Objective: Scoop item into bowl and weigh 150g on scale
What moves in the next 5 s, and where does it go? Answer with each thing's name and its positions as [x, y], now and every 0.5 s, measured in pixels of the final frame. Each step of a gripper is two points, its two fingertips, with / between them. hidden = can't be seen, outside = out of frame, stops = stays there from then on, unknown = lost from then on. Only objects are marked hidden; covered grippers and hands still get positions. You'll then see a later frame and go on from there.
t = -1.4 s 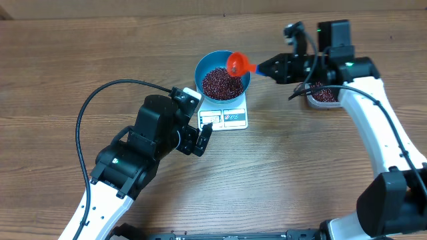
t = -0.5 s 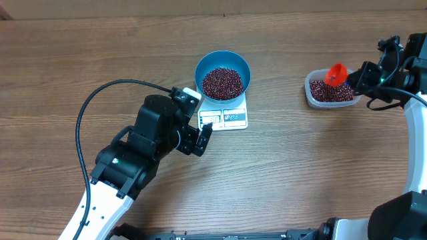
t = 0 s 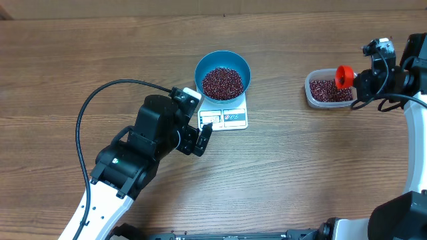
red scoop with blue handle: [348, 78] [344, 82] [339, 86] [335, 91] [331, 99] stops
robot's right gripper: [356, 82]/[356, 82] [348, 81]/[348, 81] [351, 80]/[351, 80] [341, 92]/[341, 92] [331, 97]/[340, 109] [321, 101]/[346, 121] [326, 103]/[359, 109] [330, 98]/[364, 102] stops

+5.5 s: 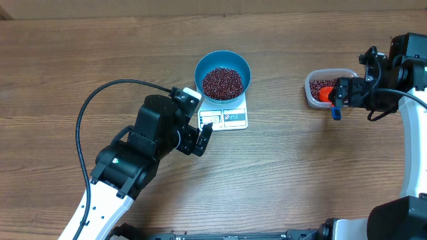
robot's left gripper: [177, 109]/[210, 126] [182, 113]/[214, 122] [185, 124]/[217, 121] [190, 124]/[222, 122] [190, 123]/[222, 122] [190, 124]/[222, 122] [189, 126]/[221, 124] [188, 128]/[220, 126] [186, 120]/[220, 122] [158, 89]/[197, 98] [128, 105]/[168, 111]

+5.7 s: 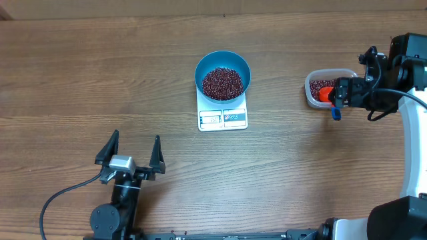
robot's left gripper: [119, 130]/[157, 135] [127, 139]/[162, 143] [122, 139]/[158, 143] stops
robot's right gripper: [330, 98]/[364, 102] [330, 98]/[364, 102] [330, 98]/[364, 102] [330, 98]/[364, 102] [330, 98]/[364, 102] [330, 98]/[364, 102] [326, 77]/[360, 77] [313, 101]/[347, 94] [302, 130]/[336, 119] [297, 141]/[331, 131] [301, 136]/[335, 133]

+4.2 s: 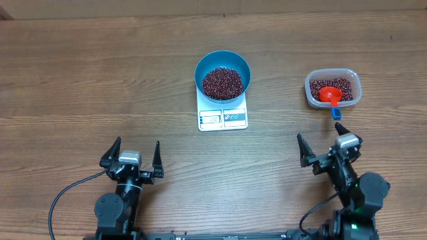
robot's right gripper: [299, 135]/[333, 124] [298, 139]/[332, 130] [299, 136]/[334, 132] [297, 137]/[331, 132] [299, 136]/[334, 132] [305, 135]/[341, 132] stops

